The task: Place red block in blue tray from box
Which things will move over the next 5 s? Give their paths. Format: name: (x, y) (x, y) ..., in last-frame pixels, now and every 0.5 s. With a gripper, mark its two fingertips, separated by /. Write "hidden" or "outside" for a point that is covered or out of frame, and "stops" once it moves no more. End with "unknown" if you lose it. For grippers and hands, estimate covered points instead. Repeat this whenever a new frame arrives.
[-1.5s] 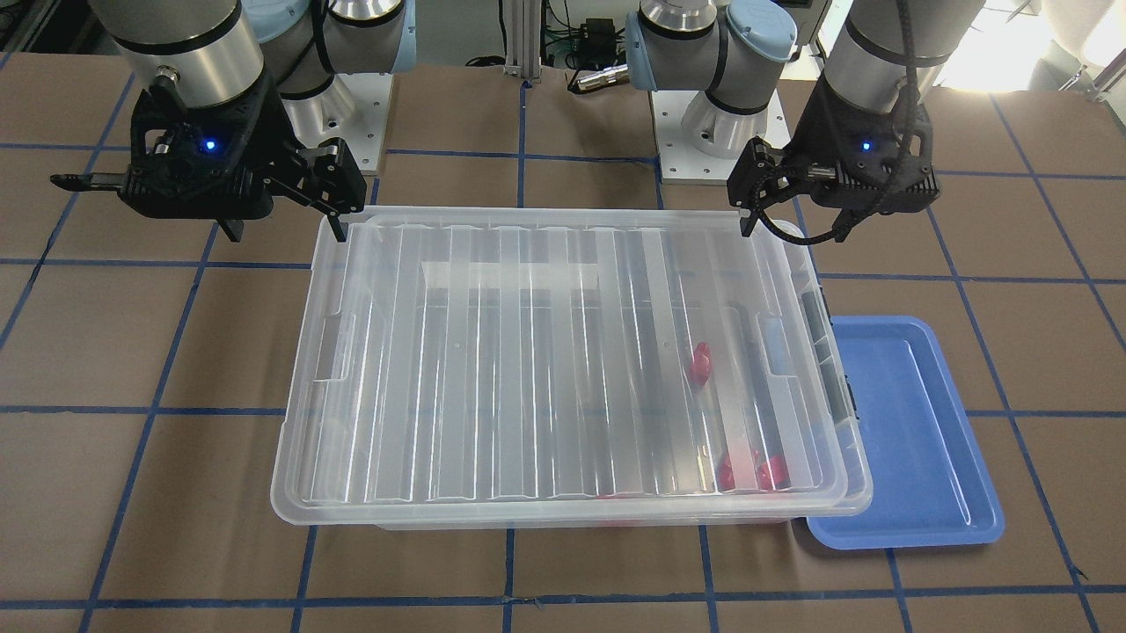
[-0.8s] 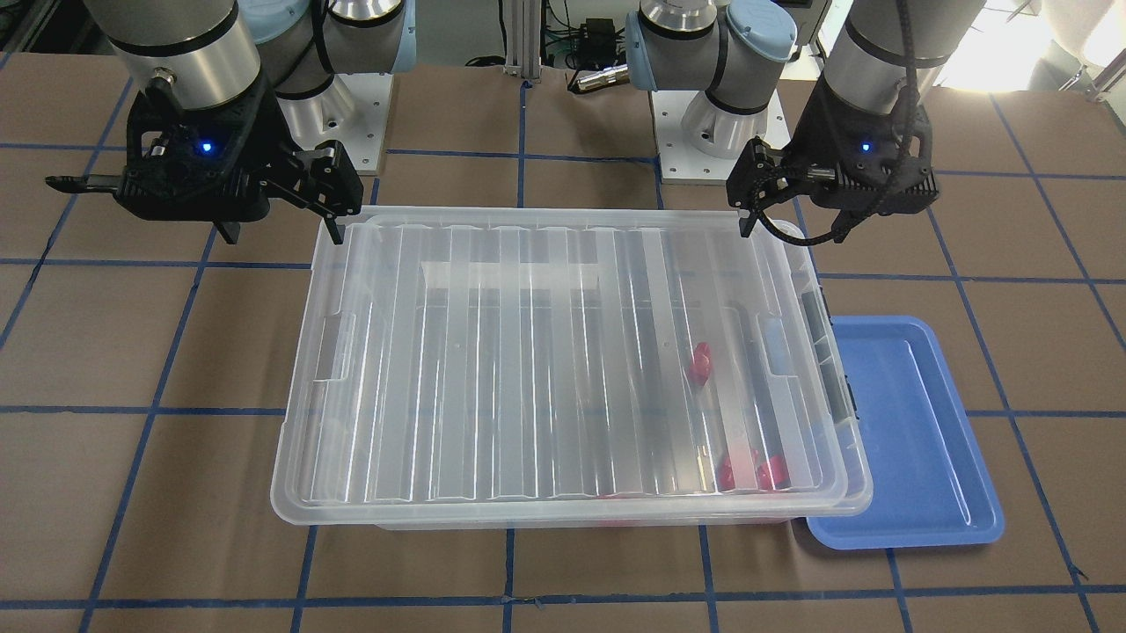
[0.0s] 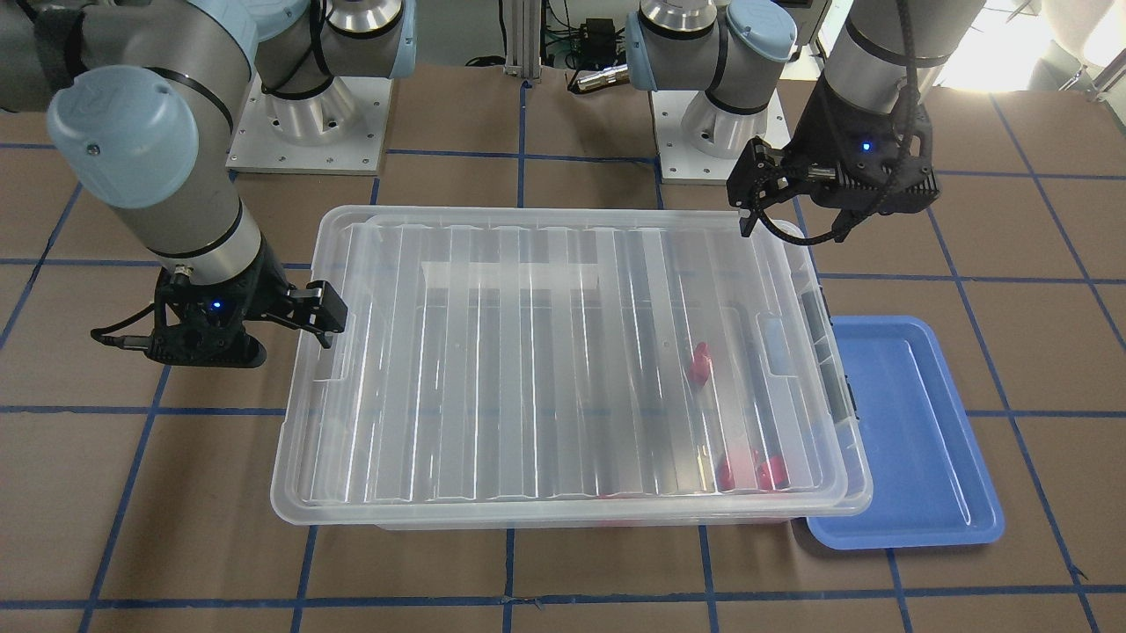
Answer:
clear plastic box lid: (561, 357) (515, 356) (469, 356) (432, 355) (406, 354) (379, 353) stops
robot's left gripper: (830, 238)/(746, 233) (830, 238)/(746, 233) (829, 239)/(746, 233) (829, 238)/(745, 233) (829, 238)/(745, 233) (827, 239)/(744, 234) (802, 279)/(725, 272) (763, 309)/(697, 305) (738, 326)/(676, 323) (730, 335)/(670, 332) (729, 337)/(670, 334)
robot's right gripper: (326, 336)/(245, 334) (310, 347)/(231, 344) (254, 344)/(168, 341) (170, 342)/(80, 338) (135, 338)/(45, 332) (137, 337)/(47, 331) (142, 299)/(43, 296) (250, 240)/(154, 238) (290, 240)/(200, 233) stops

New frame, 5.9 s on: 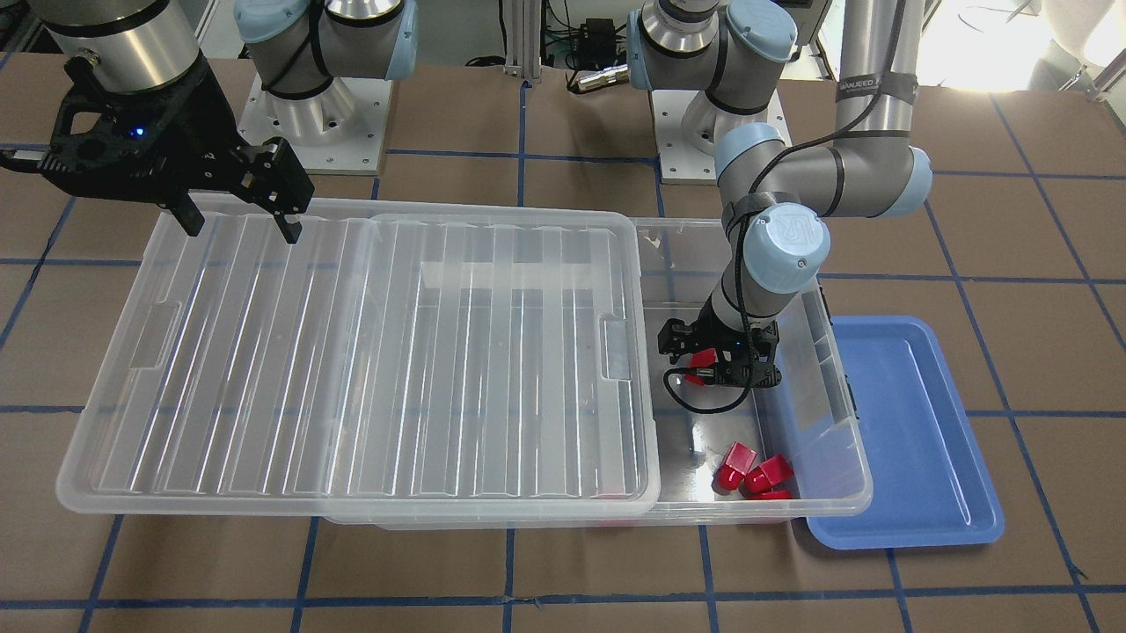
clear plastic box lid: (378, 353) (378, 353) (378, 353) (378, 353) (378, 353) (378, 353) (378, 353) (378, 353) (433, 355) (487, 356) (527, 357)
red block: (700, 364) (700, 364) (737, 356) (779, 346) (820, 339) (842, 360) (864, 380) (887, 401) stops
robot's left gripper: (732, 359)/(674, 357) (724, 367)/(677, 366) (711, 369)/(689, 368) (733, 355)/(708, 354) (837, 336)/(810, 336) (943, 354)/(918, 350) (909, 388)/(887, 385) (903, 400)/(877, 397) (936, 392)/(870, 381) (914, 334)/(835, 325) (825, 286)/(741, 278)
robot's right gripper: (292, 237)/(202, 230) (292, 237)/(202, 230) (292, 237)/(203, 230) (292, 237)/(202, 230) (235, 247)/(142, 243) (74, 250)/outside (70, 300)/outside (108, 311)/(37, 312) (161, 319)/(90, 317) (223, 329)/(151, 326) (286, 338)/(212, 335)

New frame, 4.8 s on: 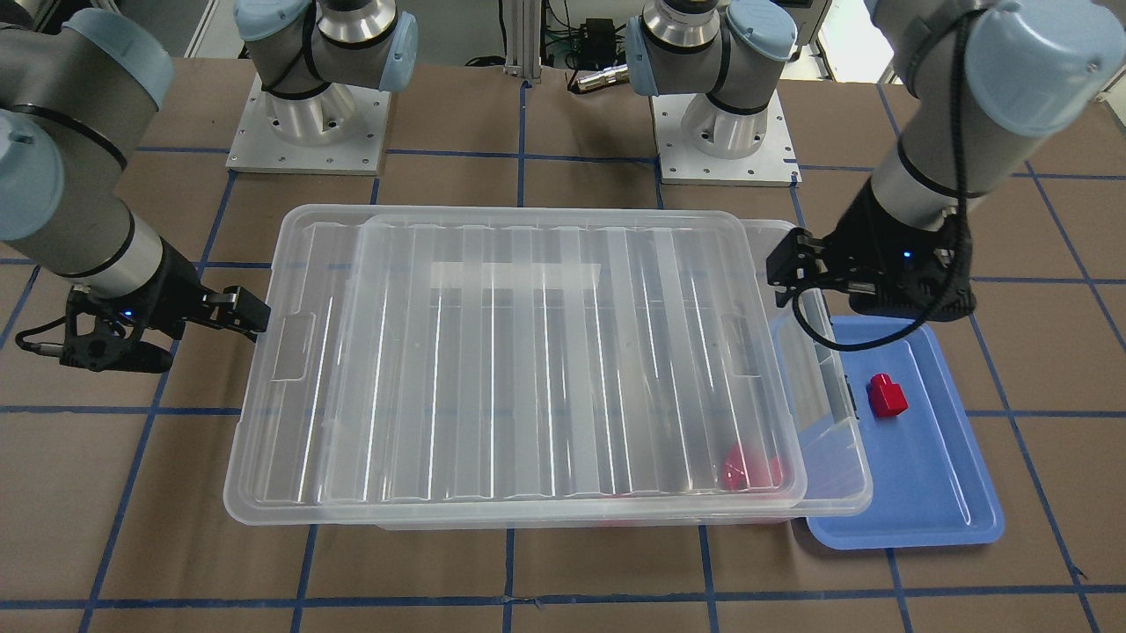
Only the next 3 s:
clear plastic box lid: (515, 357) (539, 357) (563, 357) (575, 357) stops
robot's left gripper: (866, 310)/(785, 302) (804, 269)/(719, 259) (785, 266)/(700, 256) (788, 253)/(702, 244) (794, 242)/(707, 233) stops
robot's right gripper: (257, 334)/(184, 331) (307, 340)/(232, 337) (288, 338)/(205, 335) (273, 267)/(174, 262) (291, 250)/(192, 245) stops

